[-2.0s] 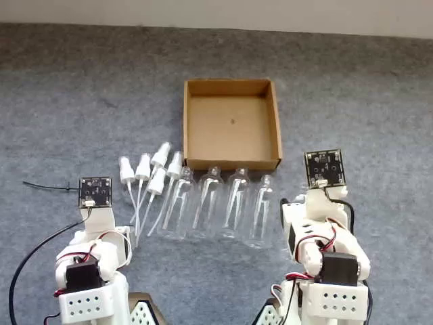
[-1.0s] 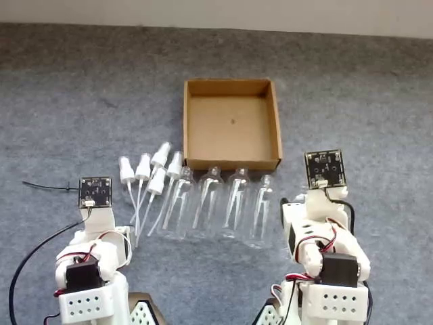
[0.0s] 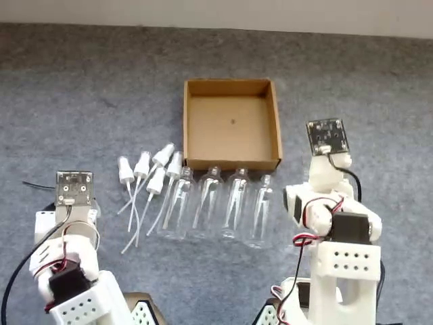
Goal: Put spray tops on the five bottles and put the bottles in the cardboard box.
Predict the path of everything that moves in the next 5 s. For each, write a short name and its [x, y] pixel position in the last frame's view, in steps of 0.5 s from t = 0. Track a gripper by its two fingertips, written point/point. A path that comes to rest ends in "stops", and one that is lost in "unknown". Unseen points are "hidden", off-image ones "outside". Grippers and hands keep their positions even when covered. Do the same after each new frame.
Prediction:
white spray top with tube: [129, 188] [129, 188] [129, 188] [129, 188] [121, 193] [104, 169] [113, 121] [179, 99] [232, 83] [233, 91] [235, 99]
clear plastic bottle: hidden [298, 200] [296, 202] [296, 203] [296, 203] [289, 194] [269, 181] [246, 182] [227, 183] stops
left gripper: [81, 201]/[94, 200] [76, 199]/[93, 200] [97, 181]/[122, 178] [101, 169]/[132, 165] [106, 170]/[129, 167] [94, 144]/[111, 142] [103, 91]/[123, 90] [171, 64]/[198, 68] [226, 45]/[258, 53] [227, 58]/[257, 66] [228, 71]/[257, 80]
right gripper: [287, 191]/[321, 186] [277, 190]/[311, 184] [274, 191]/[308, 185] [273, 192]/[307, 186] [273, 192]/[307, 186] [268, 185]/[301, 177] [251, 175]/[282, 163] [226, 175]/[258, 158] [206, 175]/[238, 155] stops

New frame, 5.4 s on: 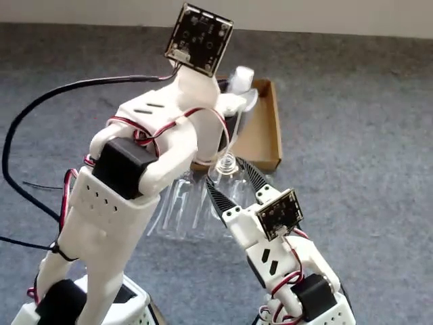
white spray top with tube: [236, 105] [227, 159] [228, 155] [227, 159] [226, 159] [225, 162] [225, 165] [224, 159] [245, 139] [243, 107] [217, 72]
clear plastic bottle: [227, 187] [227, 192] [228, 188] [227, 188] [226, 188] [226, 189] [225, 191] [225, 189] [238, 170] [234, 136] [214, 98]
left gripper: [229, 81]/[256, 90] [216, 149]/[238, 156] [202, 129]/[244, 146] [204, 106]/[246, 119] [206, 110]/[234, 118] [210, 118]/[234, 125] [214, 126]/[236, 131] [204, 124]/[223, 130] [163, 118]/[181, 123] [131, 131]/[149, 134] [116, 155]/[132, 155]
right gripper: [206, 177]/[237, 157] [208, 186]/[237, 161] [207, 182]/[238, 159] [206, 178]/[238, 158] [206, 178]/[236, 160] [205, 179]/[236, 160] [205, 180]/[235, 161] [206, 179]/[235, 160] [221, 157]/[257, 142] [219, 122]/[255, 111] [198, 89]/[228, 78]

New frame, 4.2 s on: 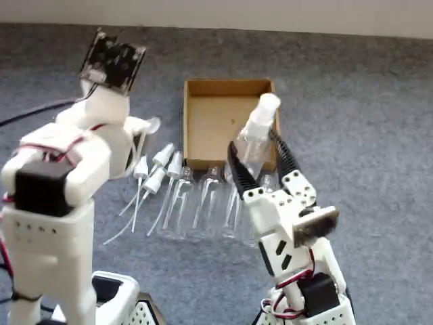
white spray top with tube: [258, 128] [232, 93] [206, 58] [204, 62] [204, 62] [206, 61] [209, 63] [211, 66] hidden hidden [212, 66]
clear plastic bottle: [246, 159] [226, 121] [206, 83] [204, 86] [204, 86] [205, 86] [208, 86] [211, 88] hidden hidden [211, 89]
left gripper: [141, 116]/[159, 121] [125, 140]/[142, 142] [110, 165]/[126, 164] [110, 165]/[126, 164] [110, 165]/[126, 164] [110, 165]/[126, 164] [110, 165]/[126, 164] [110, 165]/[126, 164] [110, 165]/[126, 165] stops
right gripper: [231, 142]/[271, 131] [211, 109]/[244, 98] [190, 75]/[217, 65] [188, 75]/[213, 65] [189, 74]/[215, 64] [191, 73]/[218, 63] [193, 74]/[223, 62] [194, 70]/[226, 57] [193, 60]/[226, 49] [211, 104]/[245, 95] [239, 169]/[270, 161]

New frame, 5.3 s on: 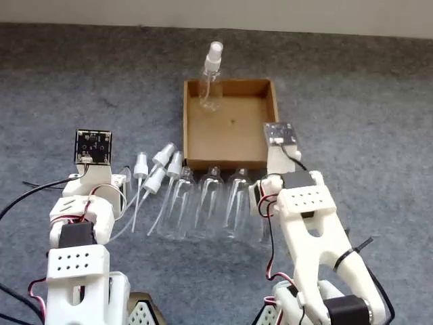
clear plastic bottle: [263, 213] [297, 222] [344, 222] hidden hidden hidden hidden hidden hidden [321, 185] [272, 186]
left gripper: [110, 167]/[127, 167] [110, 167]/[127, 167] [111, 168]/[127, 168] [112, 170]/[129, 170] [113, 170]/[130, 170] [113, 170]/[131, 170] [113, 170]/[131, 170] [112, 169]/[130, 169] [108, 166]/[127, 166] [106, 162]/[124, 162] [115, 159]/[134, 160]
right gripper: [252, 193]/[281, 188] [281, 213]/[311, 213] [329, 216]/[355, 224] [336, 216]/[359, 226] [336, 206]/[359, 215] [332, 194]/[357, 202] [326, 188]/[352, 196] [322, 187]/[350, 193] [316, 170]/[347, 174] [300, 161]/[334, 161] [255, 183]/[287, 172]

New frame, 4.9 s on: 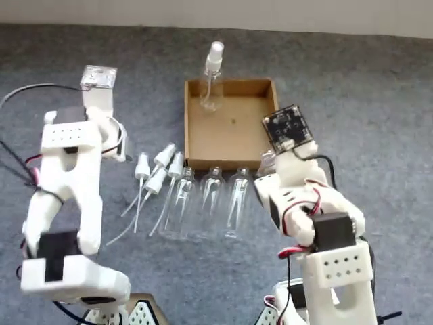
white spray top with tube: [141, 183] [143, 186] [129, 180] [98, 127] [121, 96] [189, 96] [219, 100] [217, 109] [218, 128] [219, 141] [220, 150]
clear plastic bottle: [273, 184] [270, 192] [269, 193] [247, 172] [217, 176] [209, 185] [212, 188] [216, 187] [222, 185] stops
left gripper: [111, 158]/[130, 159] [132, 165]/[149, 164] [122, 157]/[140, 157] [88, 95]/[114, 94] [112, 52]/[149, 57] [187, 53]/[222, 62] [220, 60]/[249, 69] [215, 71]/[243, 80] [214, 93]/[241, 102] [211, 107]/[236, 115] [208, 116]/[230, 123]
right gripper: [256, 183]/[288, 171] [252, 186]/[283, 175] [251, 189]/[283, 177] [226, 164]/[259, 150] [194, 165]/[223, 148] [186, 177]/[215, 155] [188, 183]/[217, 158] [192, 182]/[220, 157] [200, 179]/[226, 155] [203, 177]/[229, 153] [203, 176]/[229, 152]

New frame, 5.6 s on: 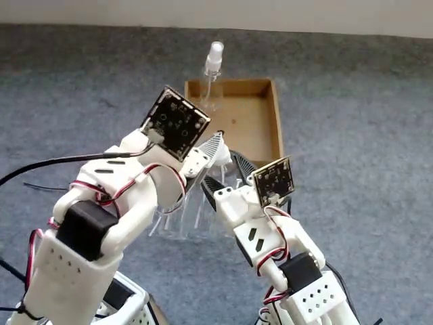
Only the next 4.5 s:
white spray top with tube: [221, 161] [217, 162] [219, 159] [233, 116] [216, 95] [206, 92] stops
clear plastic bottle: [225, 186] [222, 187] [223, 183] [232, 138] [217, 116] [207, 112] stops
left gripper: [203, 127]/[222, 132] [204, 124]/[222, 129] [170, 110]/[189, 114] [118, 141]/[134, 141] [103, 147]/[117, 146] stops
right gripper: [202, 175]/[229, 151] [199, 179]/[227, 154] [199, 166]/[230, 150] [213, 114]/[249, 106] [198, 94]/[229, 87] [190, 92]/[218, 85] [189, 97]/[216, 89] stops

